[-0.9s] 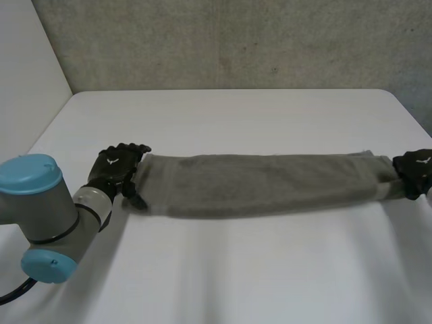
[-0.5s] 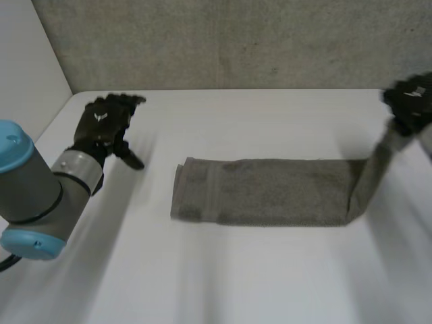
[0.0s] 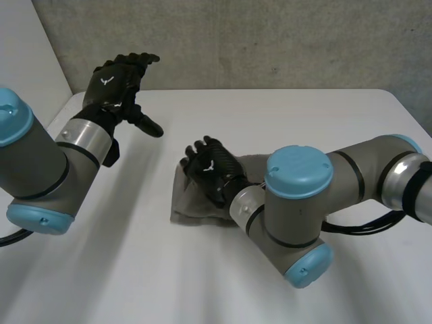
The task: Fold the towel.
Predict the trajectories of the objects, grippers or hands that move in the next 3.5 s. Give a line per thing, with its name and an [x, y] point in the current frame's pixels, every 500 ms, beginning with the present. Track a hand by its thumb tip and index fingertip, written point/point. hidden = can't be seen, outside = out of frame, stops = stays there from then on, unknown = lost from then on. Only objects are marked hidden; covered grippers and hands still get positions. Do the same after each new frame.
gray towel: [244, 189] [244, 190] [244, 190] [244, 190] [244, 190] [251, 190] [265, 197] [246, 200]
left hand: [161, 134]/[158, 59] [180, 150]/[181, 76] [177, 140]/[178, 62] [179, 142]/[180, 65] [180, 145]/[182, 68] [183, 155]/[187, 80] [181, 187]/[191, 122] [181, 185]/[193, 120]
right hand: [204, 192]/[184, 166] [314, 216]/[298, 186] [277, 188]/[258, 158] [305, 205]/[290, 176] [321, 216]/[310, 186] [325, 203]/[313, 176] [320, 174]/[303, 145] [227, 194]/[207, 165]

